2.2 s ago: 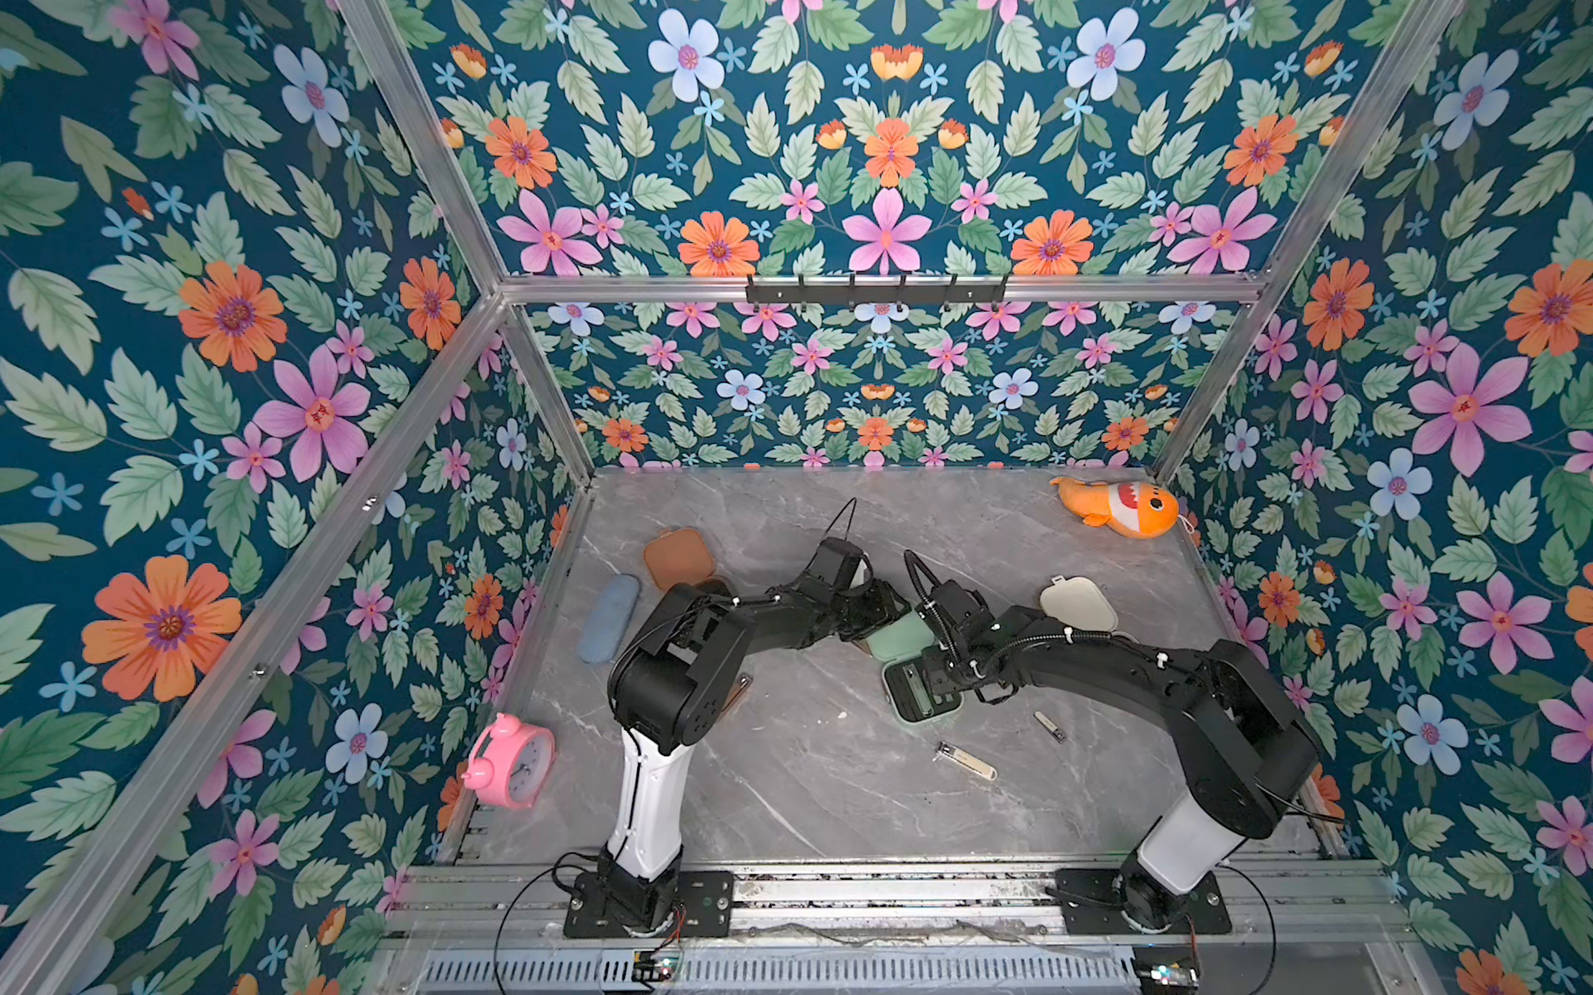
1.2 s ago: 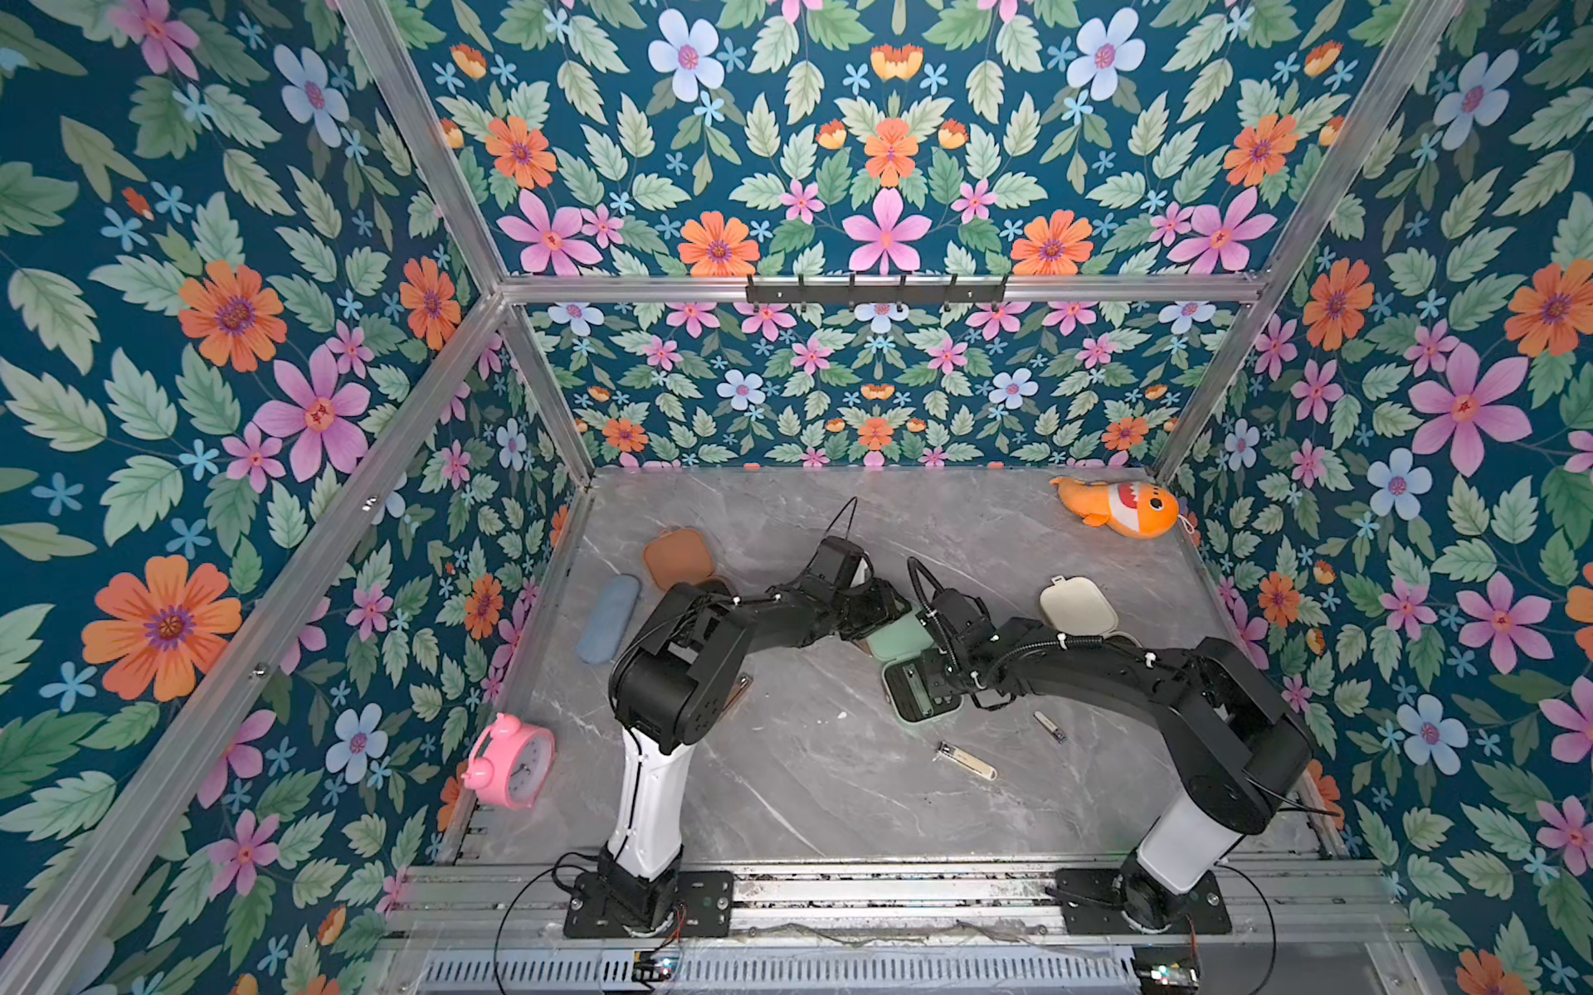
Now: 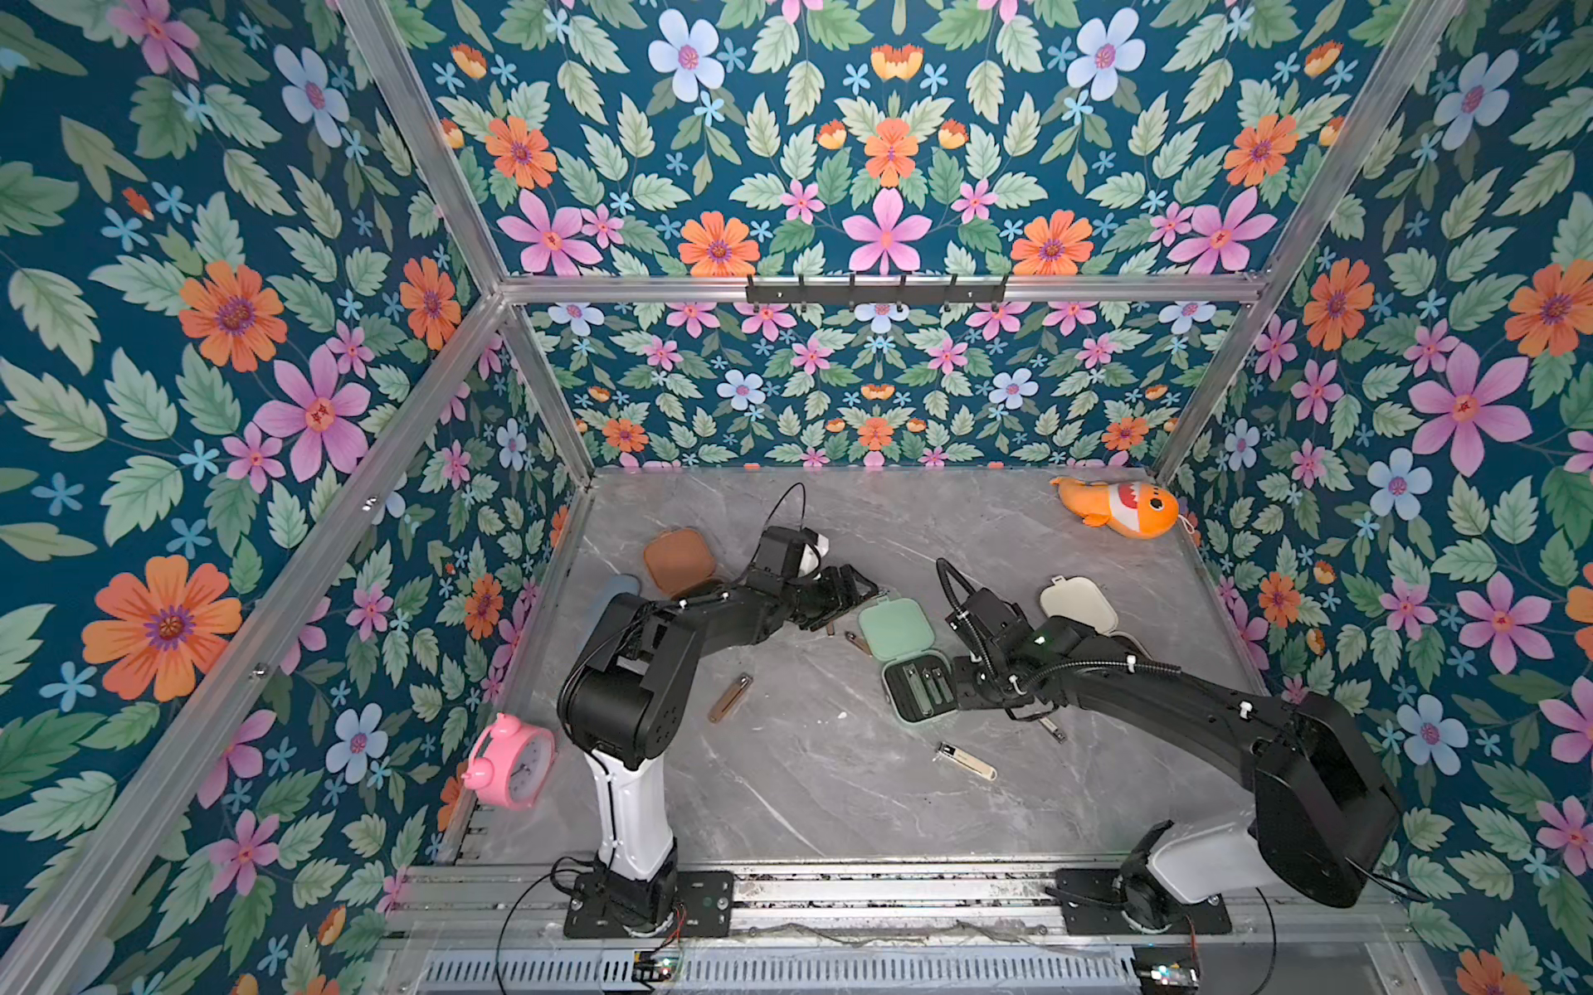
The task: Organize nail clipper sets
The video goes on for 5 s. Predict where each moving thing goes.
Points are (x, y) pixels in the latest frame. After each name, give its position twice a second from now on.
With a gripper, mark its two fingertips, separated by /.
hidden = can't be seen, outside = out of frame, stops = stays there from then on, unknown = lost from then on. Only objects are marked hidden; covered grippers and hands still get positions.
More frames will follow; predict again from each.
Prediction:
robot's left gripper: (849, 605)/(876, 589) (851, 609)/(880, 597) (862, 613)/(888, 605) (863, 620)/(888, 611) (846, 612)/(877, 602) (842, 607)/(873, 598) (828, 620)/(860, 609) (837, 611)/(868, 600) (859, 608)/(890, 600) (869, 609)/(898, 604) (878, 614)/(902, 611)
robot's right gripper: (953, 691)/(982, 690) (966, 721)/(998, 721) (957, 721)/(988, 722) (954, 718)/(985, 718) (957, 712)/(988, 713) (961, 693)/(983, 696) (961, 691)/(974, 693) (974, 701)/(983, 703) (988, 692)/(997, 693) (984, 677)/(1005, 679) (1000, 734)/(1015, 737)

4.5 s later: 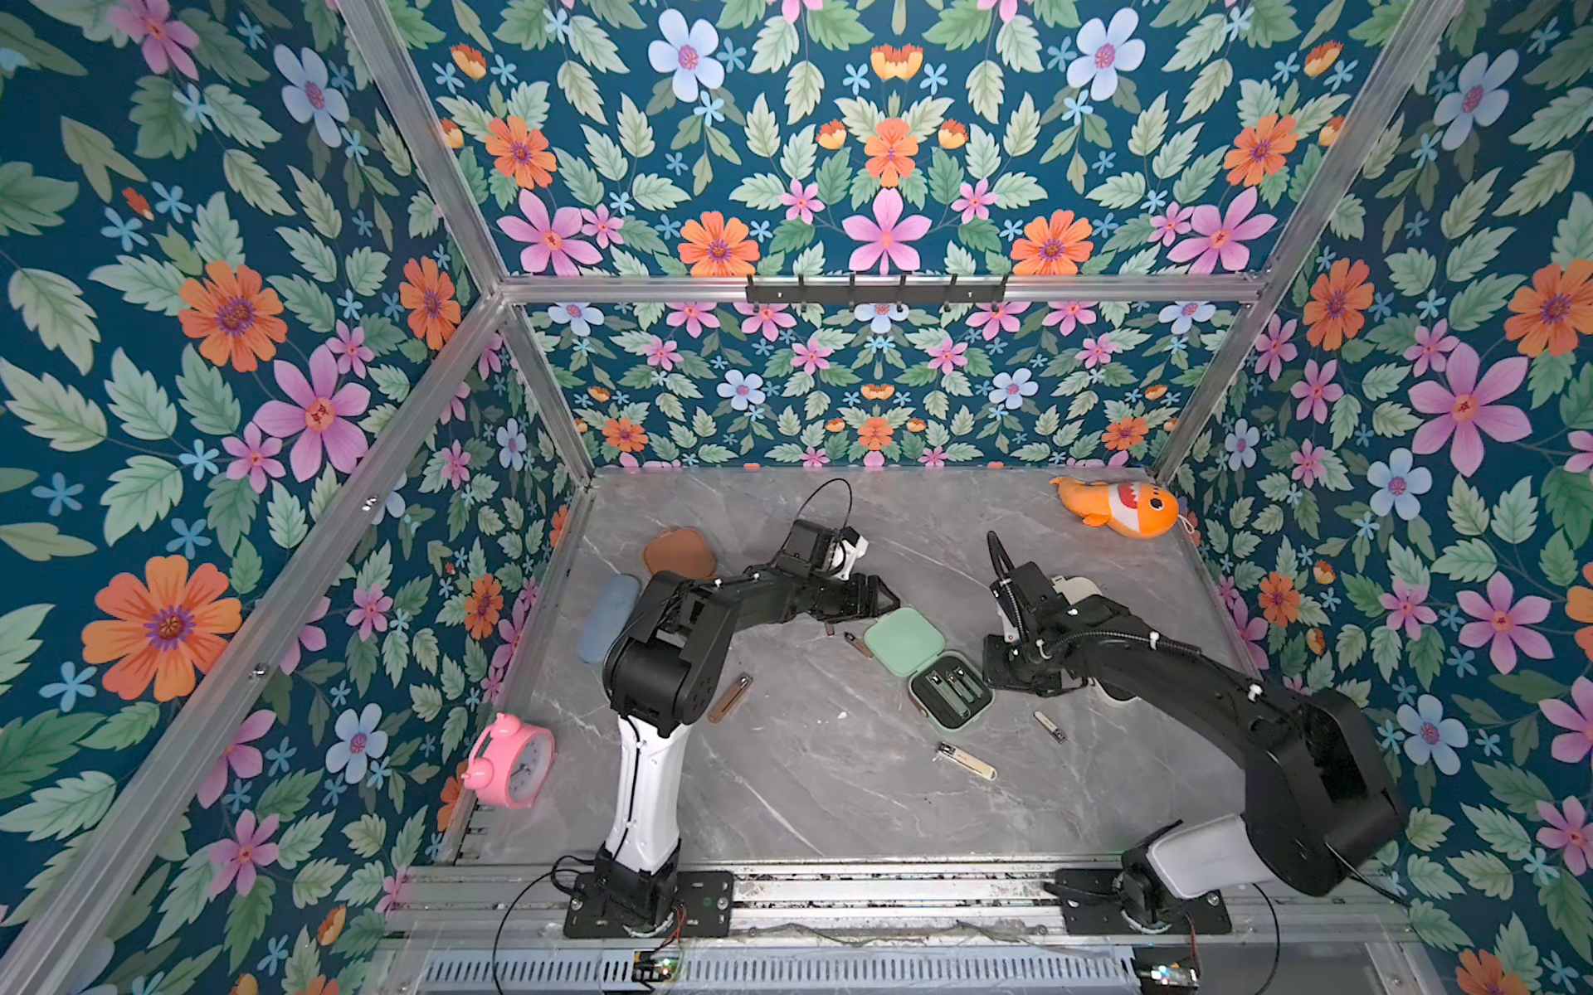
robot's left gripper: (869, 609)/(898, 604) (878, 614)/(902, 611) (878, 617)/(902, 613) (877, 616)/(901, 610) (890, 628)/(913, 621) (911, 643)/(931, 635) (912, 649)/(932, 644) (911, 650)/(932, 645) (909, 647)/(930, 641) (880, 639)/(906, 635) (869, 651)/(897, 650)
robot's right gripper: (984, 677)/(1005, 679) (1000, 734)/(1015, 737) (984, 722)/(997, 725) (978, 711)/(990, 715) (959, 687)/(971, 690) (979, 678)/(998, 686) (955, 676)/(974, 687) (941, 673)/(958, 682) stops

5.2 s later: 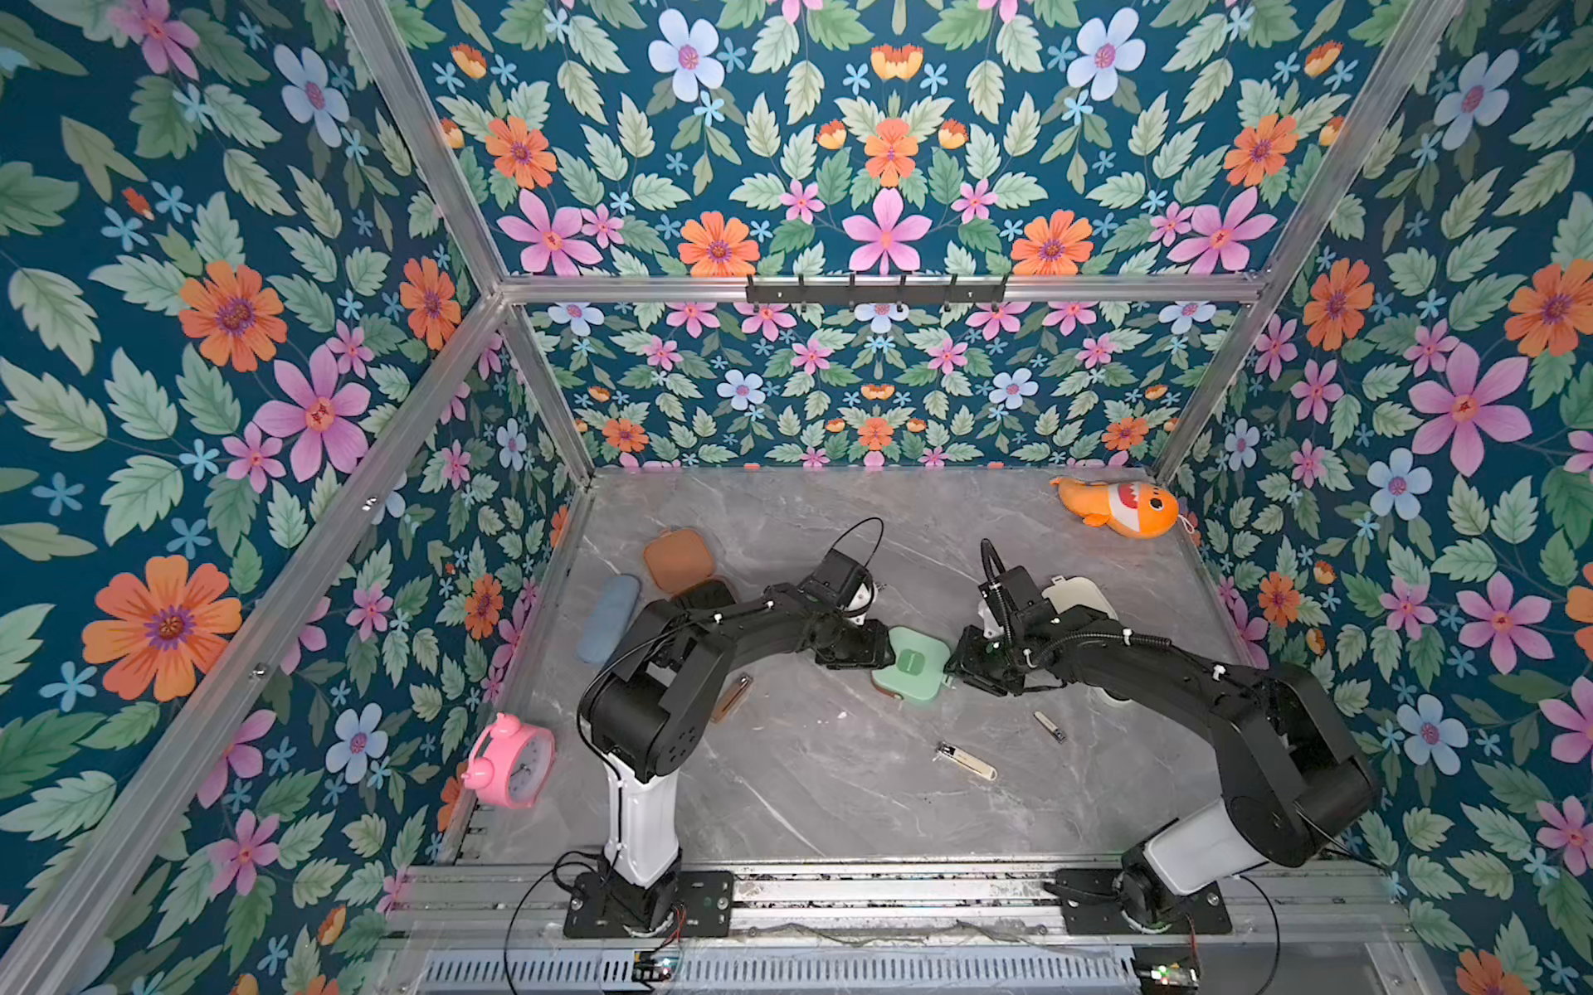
mint green clipper case: (911, 664) (911, 664) (913, 664) (913, 664) (903, 654) (917, 664) (919, 665) (928, 656) (979, 602) (1021, 594) (1026, 601)
robot's left gripper: (868, 662)/(894, 661) (875, 664)/(898, 664) (876, 664)/(899, 664) (880, 663)/(903, 664) (877, 647)/(900, 648) (888, 655)/(916, 656) (848, 603)/(885, 601) (780, 633)/(817, 625) (782, 644)/(819, 635) (792, 641)/(826, 633) (801, 641)/(834, 633)
robot's right gripper: (945, 669)/(962, 678) (940, 671)/(955, 678) (935, 672)/(949, 680) (930, 676)/(944, 684) (913, 676)/(922, 685) (936, 656)/(961, 669) (931, 696)/(975, 703) (899, 676)/(957, 683) (952, 608)/(1000, 623) (991, 592)/(1042, 605) (1005, 626)/(1052, 640)

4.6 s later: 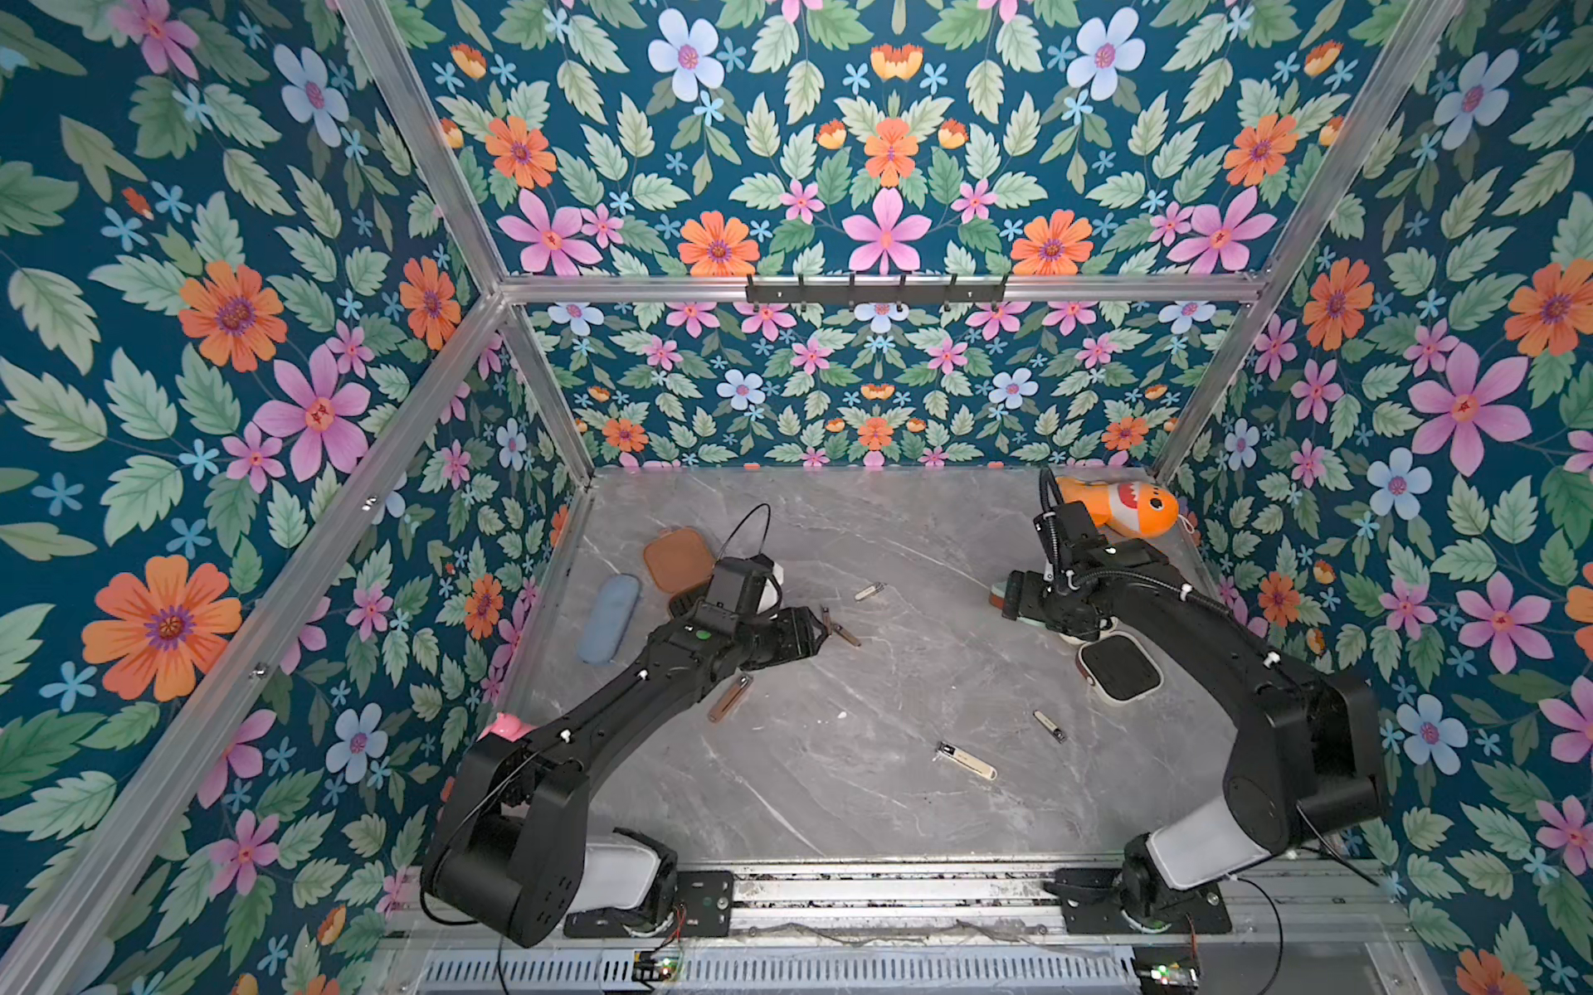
cream clipper case: (1098, 637) (1103, 638) (1107, 639) (1111, 639) (1113, 639) (1113, 639) (1113, 641) (1131, 660) (1039, 618) (929, 645) (860, 685)
robot's left gripper: (794, 642)/(828, 633) (801, 640)/(833, 632) (801, 643)/(833, 635) (799, 644)/(832, 636) (811, 648)/(841, 639) (817, 648)/(847, 640) (819, 646)/(849, 638) (821, 644)/(851, 636) (795, 633)/(823, 621) (746, 649)/(774, 631) (726, 649)/(754, 629)
robot's right gripper: (1007, 609)/(1059, 624) (1005, 626)/(1052, 641) (1013, 677)/(1060, 696) (982, 599)/(1025, 614) (1076, 663)/(1111, 682) (1082, 666)/(1115, 682) (1087, 672)/(1107, 683) (1093, 676)/(1094, 677) (1028, 633)/(1029, 633) (885, 691)/(887, 690) (852, 732)/(853, 731)

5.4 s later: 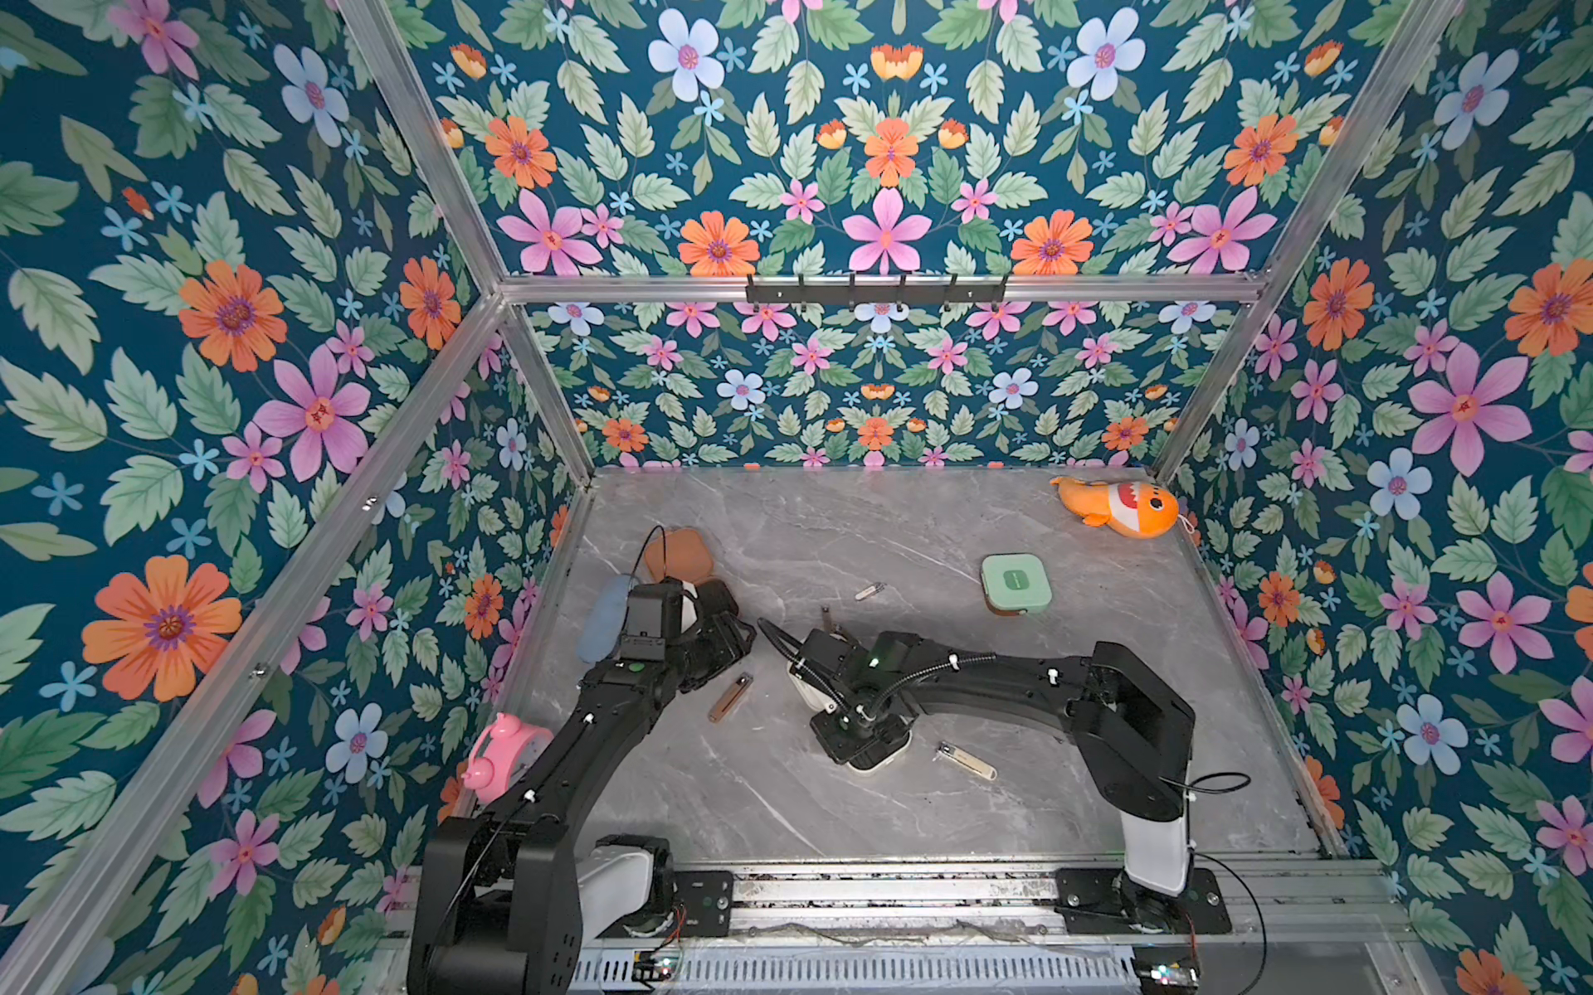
large cream nail clipper: (966, 761) (966, 761) (966, 761) (963, 764) (913, 737) (873, 719) (864, 723) (865, 733) stops
robot's left gripper: (726, 652)/(754, 632) (754, 679)/(783, 661) (784, 667)/(813, 650) (785, 664)/(814, 647) (807, 636)/(833, 622) (814, 649)/(838, 635) (812, 657)/(836, 642) stops
robot's right gripper: (829, 750)/(847, 738) (908, 755)/(953, 734) (940, 760)/(980, 748) (950, 754)/(960, 751) (901, 719)/(910, 715) (857, 698)/(866, 693) (849, 705)/(857, 700) (851, 720)/(859, 715) (857, 732)/(865, 728) stops

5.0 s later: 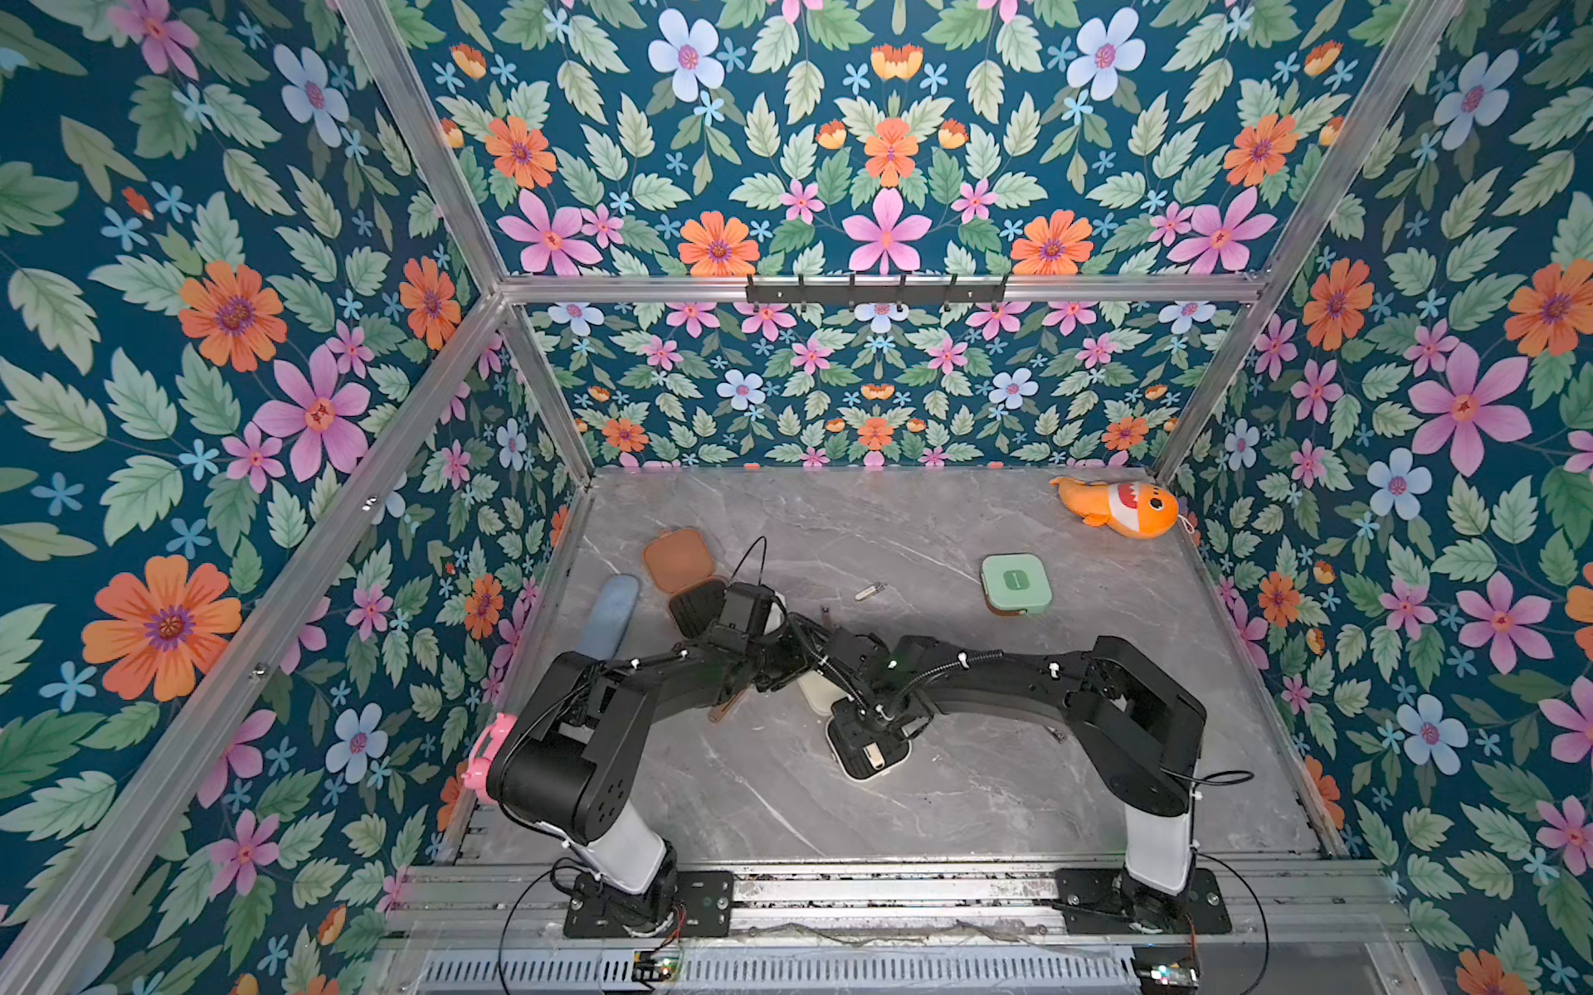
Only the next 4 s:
robot's left gripper: (806, 665)/(830, 650) (807, 667)/(831, 653) (808, 662)/(833, 648) (808, 661)/(832, 647) (798, 631)/(827, 617) (764, 654)/(797, 636) (764, 661)/(796, 643) (762, 666)/(794, 648) (764, 677)/(795, 659)
robot's right gripper: (860, 734)/(870, 729) (851, 729)/(877, 719) (858, 719)/(873, 712) (865, 731)/(872, 728) (873, 686)/(898, 679) (927, 649)/(968, 646) (945, 668)/(985, 672) (877, 600)/(912, 608) (865, 574)/(899, 585)

